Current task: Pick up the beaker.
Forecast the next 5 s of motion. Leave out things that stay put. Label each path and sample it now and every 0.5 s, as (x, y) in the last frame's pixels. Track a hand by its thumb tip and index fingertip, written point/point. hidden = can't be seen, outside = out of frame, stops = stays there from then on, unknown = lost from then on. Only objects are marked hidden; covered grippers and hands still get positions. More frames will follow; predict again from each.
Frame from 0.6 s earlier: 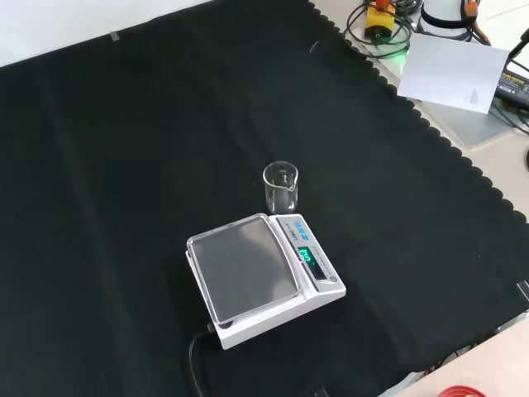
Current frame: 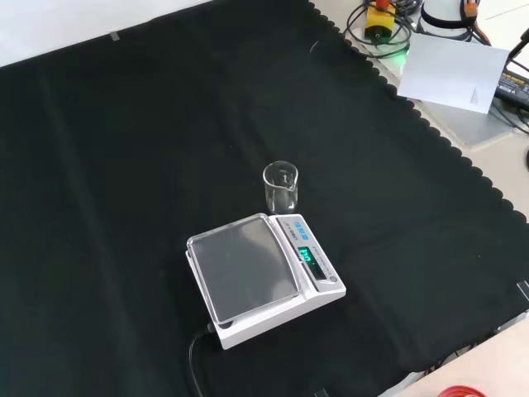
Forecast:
clear glass beaker: (281, 188) (281, 188) (281, 188) (281, 188) (281, 188) (281, 188) (281, 188) (282, 186) (284, 181) (286, 176) (282, 168)
white robot hand: outside outside outside (316, 108)/(238, 109) (320, 137)/(246, 146) (326, 159)/(252, 175) (325, 172)/(256, 185) (320, 182)/(260, 188) (310, 190)/(267, 188) (300, 198)/(273, 188) (292, 192)/(272, 181)

